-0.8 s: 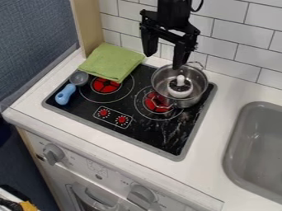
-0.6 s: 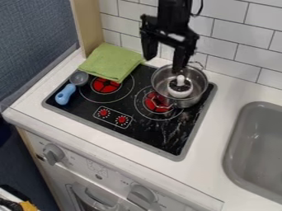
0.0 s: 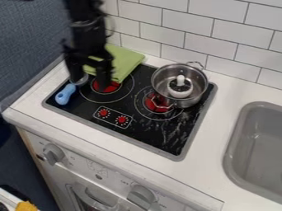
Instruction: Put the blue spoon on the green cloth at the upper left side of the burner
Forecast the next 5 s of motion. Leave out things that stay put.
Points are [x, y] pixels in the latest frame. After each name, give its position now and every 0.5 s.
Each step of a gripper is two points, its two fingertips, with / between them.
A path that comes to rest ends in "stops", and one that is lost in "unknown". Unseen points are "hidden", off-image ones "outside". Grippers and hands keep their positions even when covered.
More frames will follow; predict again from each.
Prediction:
black robot gripper: [76, 82]/[102, 91] [56, 94]/[77, 103] [53, 93]/[72, 102] [54, 96]/[66, 101] [55, 96]/[65, 101] [65, 78]/[73, 81] [73, 81]/[81, 84] [58, 92]/[78, 101] [55, 96]/[79, 108] [58, 96]/[76, 105] [64, 91]/[79, 98]

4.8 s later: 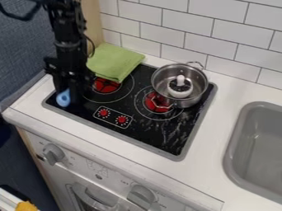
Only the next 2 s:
blue-handled spoon with gray bowl: [71, 90] [81, 80] [91, 69] [102, 59] [104, 57]
black robot gripper: [60, 96]/[74, 103] [70, 84]/[86, 91] [79, 72]/[97, 78] [89, 60]/[109, 66] [85, 39]/[108, 46]

